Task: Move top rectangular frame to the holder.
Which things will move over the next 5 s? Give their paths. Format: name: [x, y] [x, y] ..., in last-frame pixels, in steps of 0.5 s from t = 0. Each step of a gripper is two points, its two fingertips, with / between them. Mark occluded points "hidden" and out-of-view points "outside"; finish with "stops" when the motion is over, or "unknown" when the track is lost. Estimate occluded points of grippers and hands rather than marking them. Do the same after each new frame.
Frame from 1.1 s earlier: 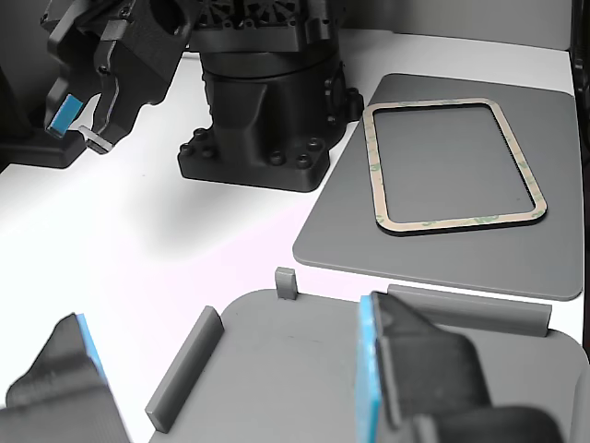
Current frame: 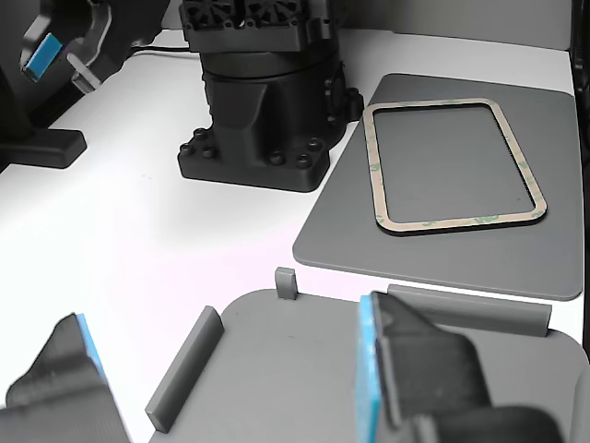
rectangular frame with tan tape: [448, 162] [448, 162] [448, 162] [448, 162] [448, 162] [448, 162] [448, 162] [452, 159] [458, 154] [464, 150] [442, 195]
left gripper: [29, 78]/[87, 91] [231, 95]/[249, 105] [433, 112]/[411, 118] [495, 148]/[481, 159] [514, 183]/[517, 199] [501, 193]/[509, 212] [489, 203]/[501, 225] [491, 205]/[502, 225] [497, 205]/[505, 220] [503, 205]/[508, 216] [399, 221]/[408, 230]

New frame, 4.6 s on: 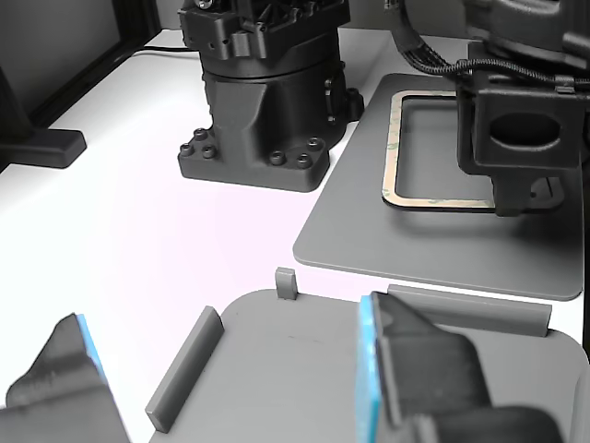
rectangular frame with tan tape: [465, 149] [437, 207] [409, 265] [387, 316] [383, 338] [380, 361] [378, 378] [380, 387] [380, 395] [380, 399] [380, 403]
left gripper: [504, 205]/[509, 215] [372, 225]/[383, 234] [240, 245]/[257, 253] [136, 268]/[158, 276] [144, 303]/[166, 312] [152, 337]/[174, 348] [158, 363]/[180, 374] [160, 376]/[183, 385] [164, 389]/[187, 400] [113, 343]/[156, 365] [61, 297]/[125, 331]

